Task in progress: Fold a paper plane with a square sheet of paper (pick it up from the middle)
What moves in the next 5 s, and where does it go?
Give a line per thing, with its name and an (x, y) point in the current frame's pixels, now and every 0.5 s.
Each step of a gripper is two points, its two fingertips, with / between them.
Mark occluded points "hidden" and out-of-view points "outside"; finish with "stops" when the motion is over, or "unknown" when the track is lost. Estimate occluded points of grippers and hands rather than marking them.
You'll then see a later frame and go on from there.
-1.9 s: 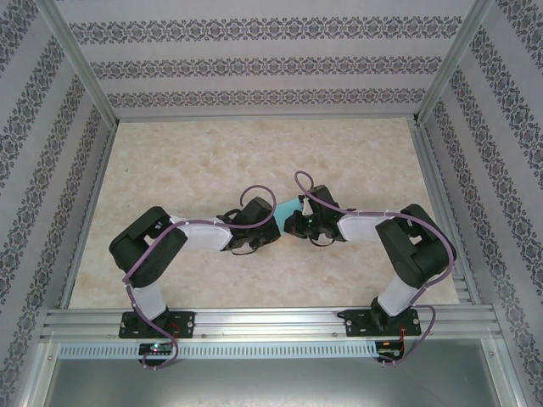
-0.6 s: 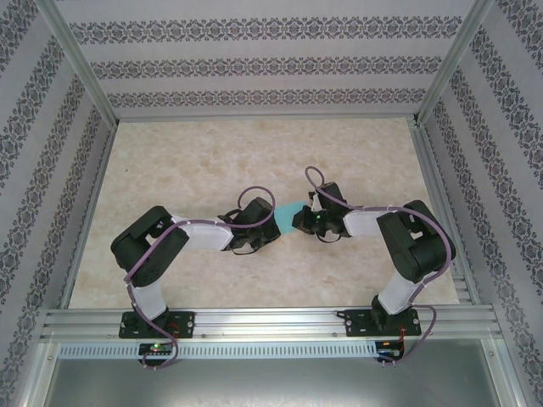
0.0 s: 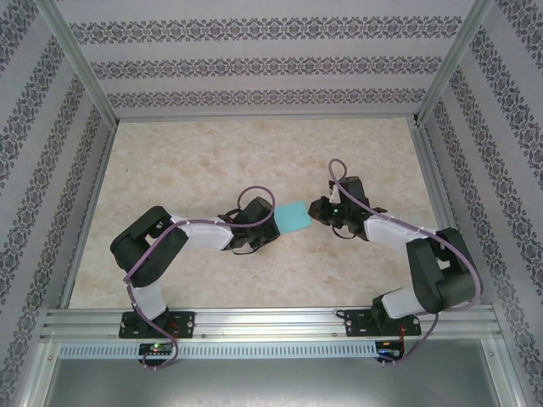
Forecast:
robot's left gripper: (274, 235)/(275, 234) (274, 235)/(274, 235) (274, 235)/(274, 235) (273, 236)/(274, 235) (280, 231)/(281, 231) (284, 231)/(285, 231) (268, 234)/(269, 234) (254, 239)/(255, 238) (236, 233)/(239, 232) (213, 207)/(233, 198) (197, 210)/(222, 198)
robot's right gripper: (308, 212)/(309, 212) (291, 225)/(291, 225) (315, 218)/(316, 218) (295, 223)/(295, 223) (295, 226)/(295, 226) (295, 226)/(296, 227) (297, 227)/(297, 227) (298, 226)/(298, 227) (304, 222)/(306, 223) (279, 207)/(285, 208) (263, 219)/(269, 220)

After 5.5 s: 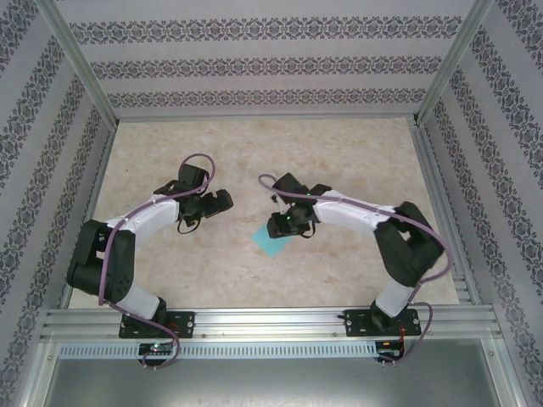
light blue paper: (281, 229) (277, 227) (273, 226) stops
robot's left gripper: (202, 218)/(227, 205) (211, 219)/(234, 207) (219, 219)/(241, 208) (226, 232)/(247, 220) (207, 229)/(228, 213) (200, 231)/(220, 214) (199, 232)/(220, 215) (204, 231)/(223, 214) (233, 229)/(246, 216) (255, 227)/(264, 217) (259, 226)/(264, 220)
robot's right gripper: (273, 235)/(283, 234) (294, 212)/(307, 217) (286, 208)/(298, 212) (272, 205)/(287, 206) (253, 232)/(277, 225) (255, 246)/(278, 238) (257, 245)/(277, 238) (259, 242)/(277, 238) stops

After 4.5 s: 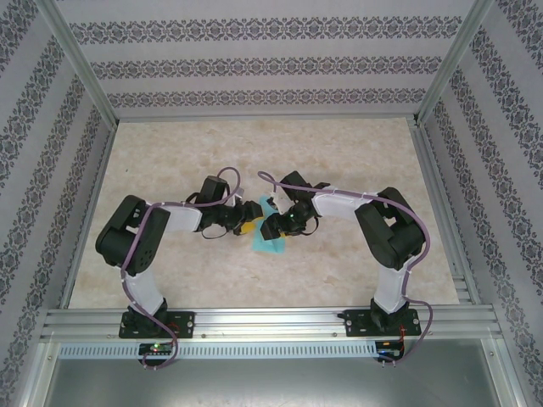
robot's left gripper: (255, 227)/(265, 217) (259, 226)/(264, 220) (259, 226)/(264, 221) (259, 227)/(263, 222) (262, 242)/(266, 238) (268, 229)/(273, 225) (269, 230)/(275, 225) (271, 229)/(275, 225) (271, 229)/(275, 225) (274, 225)/(278, 221) (277, 224)/(280, 220)
robot's right gripper: (263, 240)/(276, 238) (261, 239)/(276, 238) (266, 224)/(276, 224) (275, 227)/(279, 227) (275, 226)/(280, 227) (275, 226)/(280, 227) (280, 216)/(286, 218) (278, 220)/(287, 223) (279, 227)/(280, 227) (284, 226)/(284, 226) (283, 225)/(283, 225)

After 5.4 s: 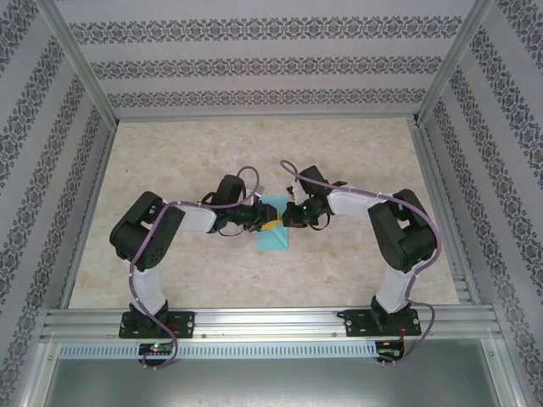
robot's right gripper: (284, 226)/(284, 226) (284, 226)/(284, 226) (284, 228)/(284, 228) (284, 228)/(284, 228) (284, 228)/(284, 228) (283, 227)/(285, 228) (285, 220)/(288, 220) (276, 241)/(277, 241) (276, 243)/(277, 243) (278, 245)/(278, 245) (287, 250)/(288, 250)

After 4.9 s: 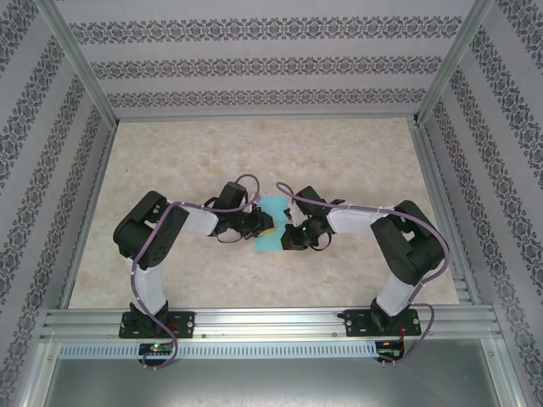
robot's left gripper: (272, 230)/(274, 228) (272, 230)/(274, 228) (271, 230)/(274, 228) (276, 238)/(277, 237) (274, 238)/(275, 237) (260, 222)/(261, 222) (260, 216)/(262, 215) (274, 232)/(275, 231) (269, 231)/(271, 230) (264, 231)/(265, 230) (251, 220)/(253, 220)
robot's right gripper: (283, 249)/(284, 249) (279, 239)/(280, 239) (281, 243)/(281, 243) stops

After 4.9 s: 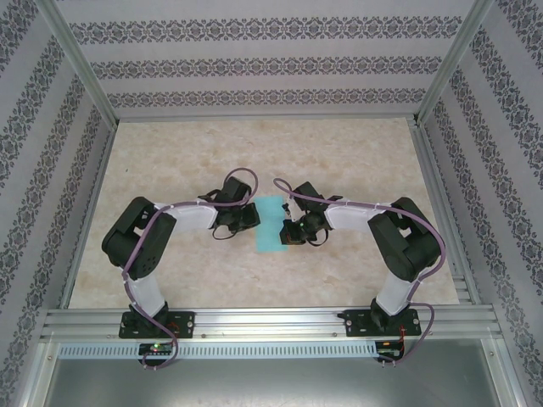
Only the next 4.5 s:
robot's left gripper: (255, 223)/(256, 223) (252, 217)/(254, 216) (267, 228)/(268, 228) (267, 229)/(268, 229) (266, 229)/(267, 229) (265, 229)/(269, 227) (254, 223)/(266, 218) (256, 232)/(267, 226) (259, 230)/(270, 225) (266, 228)/(276, 223)
robot's right gripper: (283, 244)/(283, 244) (284, 243)/(284, 243) (278, 238)/(278, 238) (276, 239)/(276, 239) (282, 244)/(282, 244) (296, 243)/(297, 243) (280, 217)/(287, 219) (276, 223)/(279, 224) (283, 221)/(283, 221) (282, 220)/(282, 220)

